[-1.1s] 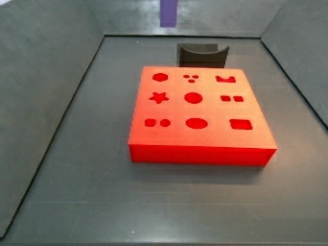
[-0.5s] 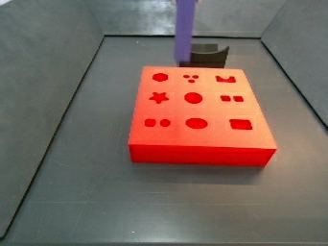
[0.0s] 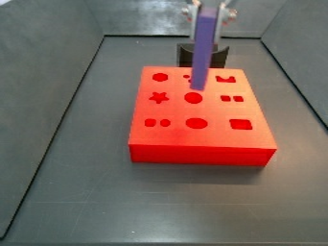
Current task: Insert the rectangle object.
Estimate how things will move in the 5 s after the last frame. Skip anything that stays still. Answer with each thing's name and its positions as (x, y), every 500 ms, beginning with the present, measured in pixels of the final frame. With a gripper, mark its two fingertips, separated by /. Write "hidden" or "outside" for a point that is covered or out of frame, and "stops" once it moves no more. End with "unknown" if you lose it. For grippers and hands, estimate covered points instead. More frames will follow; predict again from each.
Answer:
purple rectangular peg: (203, 50) (204, 71) (210, 76) (218, 82) (228, 87) (240, 87) (250, 87) (250, 97) (249, 103) (246, 108) (241, 116)
gripper: (219, 41)/(191, 38) (218, 66)/(195, 58) (219, 73)/(201, 63) (229, 76)/(215, 64) (234, 87)/(227, 74) (247, 81)/(240, 68) (254, 89)/(249, 73) (252, 95)/(248, 80) (257, 100)/(250, 85) (254, 104)/(247, 89) (247, 113)/(243, 98)

